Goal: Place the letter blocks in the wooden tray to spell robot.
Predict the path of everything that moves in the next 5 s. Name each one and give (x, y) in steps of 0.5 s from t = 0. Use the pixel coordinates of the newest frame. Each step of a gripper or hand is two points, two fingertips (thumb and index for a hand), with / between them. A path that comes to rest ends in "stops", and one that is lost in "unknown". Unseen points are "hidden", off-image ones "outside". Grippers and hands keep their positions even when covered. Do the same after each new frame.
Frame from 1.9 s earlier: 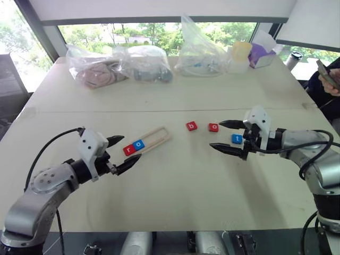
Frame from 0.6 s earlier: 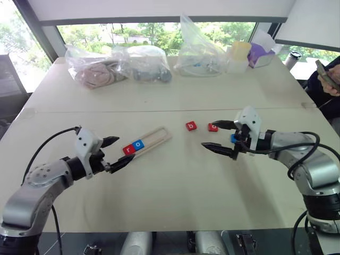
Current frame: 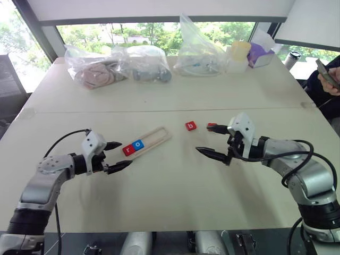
wooden tray: (147, 144) (147, 144) (148, 146) (157, 153) (180, 164) (184, 166) (175, 166) (173, 166) stops
red letter r block: (129, 150) (129, 150) (130, 151) (137, 158) (160, 162) (164, 163) (154, 165) (152, 165) stops
blue letter o block: (138, 145) (139, 145) (139, 147) (148, 154) (170, 162) (174, 163) (165, 164) (163, 164) stops
red letter b block: (191, 126) (191, 126) (191, 126) (193, 126) (193, 126) (193, 126) (182, 127) (181, 127) (182, 127) (180, 127) (197, 127)
red letter o block: (213, 127) (213, 127) (213, 127) (214, 128) (214, 128) (214, 128) (203, 127) (202, 127) hidden (202, 127) (201, 127)
blue letter t block: hidden hidden hidden hidden (238, 139) (238, 139) (227, 138) hidden hidden (225, 137) hidden
smartphone: (329, 75) (330, 76) (330, 76) (331, 77) (332, 77) (331, 77) (319, 77) (319, 77) (322, 77) (320, 77) (317, 76)
left gripper: (122, 144)/(133, 161) (127, 141)/(137, 159) (129, 144)/(138, 161) (138, 150)/(145, 168) (162, 154)/(164, 174) (166, 153)/(167, 175) (142, 157)/(143, 180) (127, 135)/(138, 156) (128, 118)/(145, 137) (129, 119)/(147, 138) (136, 129)/(150, 151)
right gripper: (206, 127)/(195, 148) (206, 129)/(194, 149) (206, 129)/(195, 150) (208, 130)/(196, 150) (213, 131)/(201, 151) (214, 131)/(202, 152) (209, 129)/(199, 151) (200, 121)/(186, 139) (184, 119)/(175, 131) (177, 121)/(173, 129) (198, 124)/(194, 131)
human hand on the left: (329, 72)/(319, 76) (331, 73)/(321, 78) (331, 73)/(320, 77) (333, 74)/(321, 78) (333, 74)/(322, 79) (332, 74)/(322, 78) (315, 70)/(305, 74) (314, 69)/(304, 74) (317, 70)/(307, 74) (315, 70)/(305, 74) (312, 68)/(302, 73)

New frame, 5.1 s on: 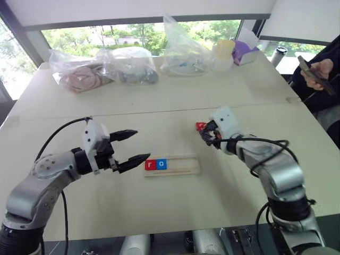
red letter b block: (202, 127) (224, 159) (225, 163) (223, 164) (223, 164) (219, 162) (198, 158) (178, 163) (174, 163) stops
left gripper: (138, 132)/(151, 154) (150, 133)/(159, 158) (151, 126)/(162, 151) (149, 127)/(162, 151) (144, 126)/(157, 150) (142, 133)/(153, 159) (141, 141)/(148, 171) (140, 147)/(146, 176) stops
right gripper: (204, 124)/(199, 131) (225, 155)/(219, 162) (224, 156)/(218, 164) (227, 148)/(212, 167) (227, 148)/(227, 171) (218, 156)/(218, 172) (198, 152)/(198, 164) (178, 156)/(179, 169) (174, 156)/(175, 169) (173, 152)/(175, 177) (190, 110)/(180, 131)
human hand on the left: (311, 68)/(301, 72) (314, 69)/(304, 73) (316, 69)/(305, 73) (317, 70)/(307, 74) (317, 70)/(306, 74) (315, 70)/(305, 74) (315, 70)/(305, 74) (315, 70)/(306, 75) (316, 70)/(306, 75) stops

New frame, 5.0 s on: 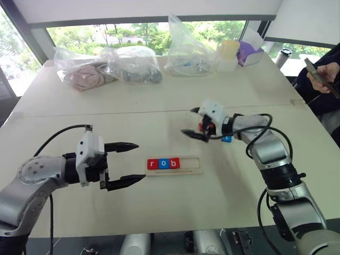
red letter o block: (203, 126) (203, 126) (202, 126) (212, 140) (223, 159) (223, 159) (224, 159) (215, 156) (183, 160) (185, 164) (185, 163)
smartphone: (322, 78) (321, 75) (321, 71) (323, 66) (323, 64) (322, 64) (324, 65) (321, 67) (324, 67) (324, 66) (320, 68)
left gripper: (139, 146)/(146, 175) (142, 146)/(149, 175) (144, 145)/(153, 174) (149, 144)/(157, 172) (153, 143)/(159, 171) (154, 140)/(159, 168) (154, 145)/(159, 173) (152, 144)/(159, 173) (149, 151)/(155, 181) (150, 150)/(156, 180) (150, 149)/(157, 178)
right gripper: (190, 110)/(180, 131) (200, 112)/(191, 127) (200, 117)/(196, 130) (210, 133)/(207, 145) (225, 151)/(220, 164) (228, 147)/(222, 170) (222, 152)/(221, 174) (216, 151)/(215, 163) (184, 154)/(183, 167) stops
human hand on the left: (318, 71)/(308, 75) (318, 68)/(307, 73) (320, 65)/(307, 71) (325, 62)/(309, 67) (327, 60)/(309, 66) (326, 61)/(309, 67) (328, 62)/(310, 68) (324, 64)/(307, 69) (328, 65)/(310, 70) (327, 63)/(310, 70) (322, 61)/(307, 72)

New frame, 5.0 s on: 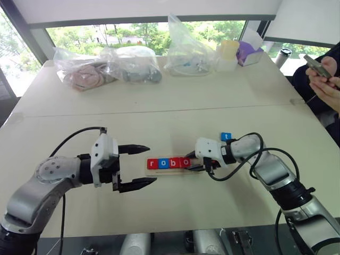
blue letter t block: (226, 137) (226, 137) hidden hidden hidden (225, 154) (224, 160) (224, 161) (223, 161) (212, 163) (197, 164)
smartphone: (320, 68) (320, 68) (320, 68) (321, 69) (321, 70) (318, 70) (320, 69) (320, 69) (318, 73) (318, 79) (321, 78)
left gripper: (150, 149)/(157, 178) (151, 147)/(158, 177) (152, 146)/(159, 176) (154, 145)/(161, 174) (156, 144)/(162, 173) stops
right gripper: (184, 156)/(185, 168) (186, 147)/(187, 166) (193, 137)/(192, 160) (205, 137)/(204, 155) (218, 137)/(216, 151) (225, 148)/(221, 159) (223, 153)/(213, 165) (228, 152)/(224, 175) (224, 153)/(223, 171) (212, 157)/(213, 169) (197, 158)/(198, 170)
human hand on the left: (322, 61)/(307, 72) (323, 63)/(307, 72) (322, 62)/(307, 72) (322, 63)/(307, 73) (323, 64)/(307, 74) (320, 65)/(304, 73) (322, 65)/(306, 73) (323, 65)/(308, 73) (322, 60)/(303, 78) (315, 69)/(298, 84) (315, 68)/(298, 82)
human hand on the right: (329, 80)/(313, 80) (330, 80)/(313, 80) (330, 80)/(314, 80) (330, 81)/(314, 81) (331, 81)/(314, 82) (328, 81)/(312, 82) (329, 81)/(313, 83) (331, 81)/(315, 83) (322, 84)/(316, 83) (315, 87)/(318, 83) (316, 86)/(315, 81)

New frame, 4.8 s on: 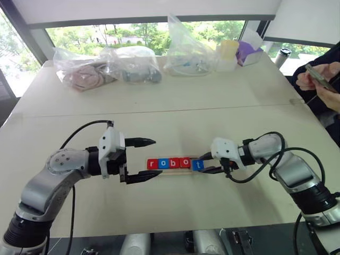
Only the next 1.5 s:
right gripper: (198, 158)/(199, 171) (195, 157)/(197, 169) (194, 156)/(195, 169) (192, 150)/(194, 171)
human hand on the right: (316, 85)/(314, 81) (317, 87)/(316, 82) (316, 88)/(316, 82) (319, 91)/(313, 85)

